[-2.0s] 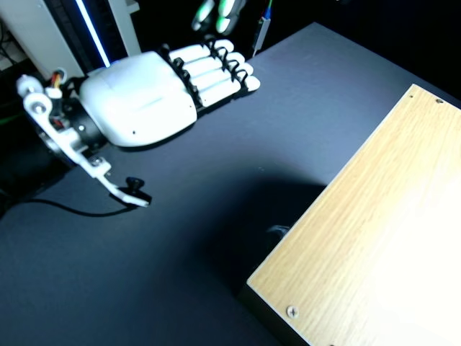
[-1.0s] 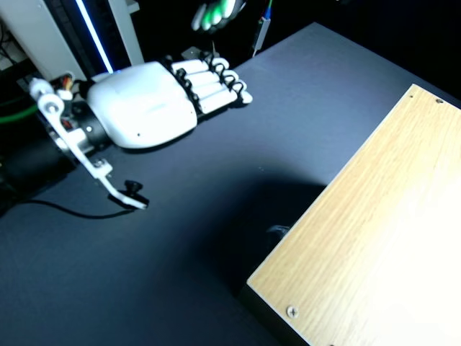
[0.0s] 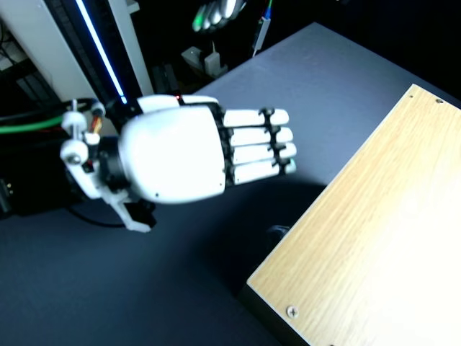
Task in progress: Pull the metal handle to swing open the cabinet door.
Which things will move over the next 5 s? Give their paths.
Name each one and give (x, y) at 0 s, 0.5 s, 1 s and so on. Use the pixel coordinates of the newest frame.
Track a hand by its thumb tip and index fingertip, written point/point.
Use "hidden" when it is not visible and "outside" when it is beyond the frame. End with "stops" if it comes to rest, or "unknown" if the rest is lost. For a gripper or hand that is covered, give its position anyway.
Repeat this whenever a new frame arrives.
left robot hand: (217, 103)/(288, 117) (218, 115)/(293, 140) (218, 126)/(295, 162) (217, 139)/(290, 183) (215, 152)/(285, 204) (212, 161)/(278, 218) (206, 164)/(266, 222) (199, 168)/(255, 226) (199, 167)/(249, 226) (202, 164)/(247, 224) (207, 165)/(246, 225)

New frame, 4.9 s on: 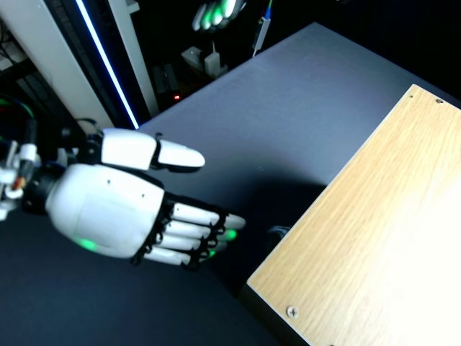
brown cabinet door with metal handle: (305, 218) (305, 218) (305, 218) (305, 218) (305, 218) (302, 214) (296, 204) (288, 191) (283, 182) (285, 185) (285, 186)
left robot hand: (205, 161)/(245, 223) (218, 177)/(253, 236) (230, 192)/(261, 250) (243, 194)/(272, 251) (251, 195)/(278, 251) (247, 188)/(272, 245) (235, 174)/(257, 231) (223, 154)/(242, 208) (207, 141)/(229, 193) (197, 141)/(222, 193) (182, 139)/(213, 192)

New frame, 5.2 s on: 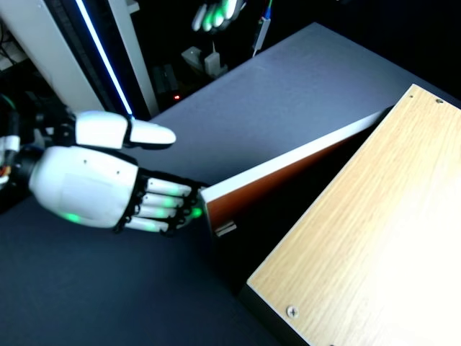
brown cabinet door with metal handle: (285, 186) (285, 186) (285, 186) (285, 186) (285, 186) (285, 186) (284, 184) (283, 181) (281, 175) (279, 166) (278, 153)
left robot hand: (176, 138)/(210, 191) (161, 145)/(203, 201) (148, 161)/(189, 217) (142, 184)/(183, 239) (152, 203)/(193, 260) (182, 206)/(221, 265) (201, 201)/(237, 259) (210, 190)/(246, 245) (207, 173)/(251, 228) (200, 151)/(251, 201) (189, 129)/(245, 168)
right robot hand: (236, 11)/(228, 18) (236, 12)/(228, 19) (235, 10)/(226, 17) (235, 10)/(225, 17) (235, 10)/(224, 17) (235, 10)/(225, 17) (235, 10)/(225, 17) (234, 11)/(224, 15) (227, 15)/(217, 5) stops

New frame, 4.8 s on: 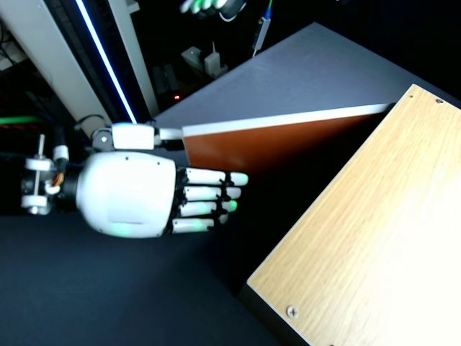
brown cabinet door with metal handle: (278, 159) (279, 143) (282, 132) (288, 123) (292, 118) (297, 114) (300, 111) (303, 109) stops
left robot hand: (193, 136)/(248, 179) (184, 118)/(241, 151) (175, 102)/(232, 126) (174, 89)/(230, 105) (177, 78)/(232, 88) (187, 67)/(238, 75) (196, 60)/(246, 66) (199, 59)/(248, 64) (203, 63)/(252, 69) (223, 94)/(276, 105) (246, 118)/(308, 136)

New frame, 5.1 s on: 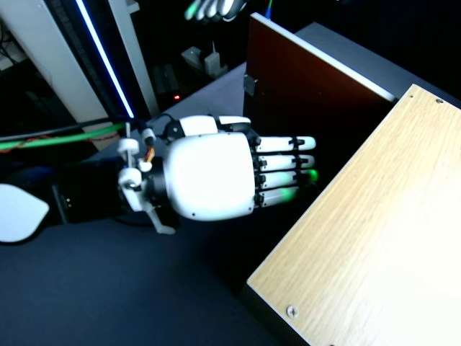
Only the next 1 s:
left robot hand: (251, 123)/(315, 143) (243, 91)/(318, 101) (200, 50)/(277, 40)

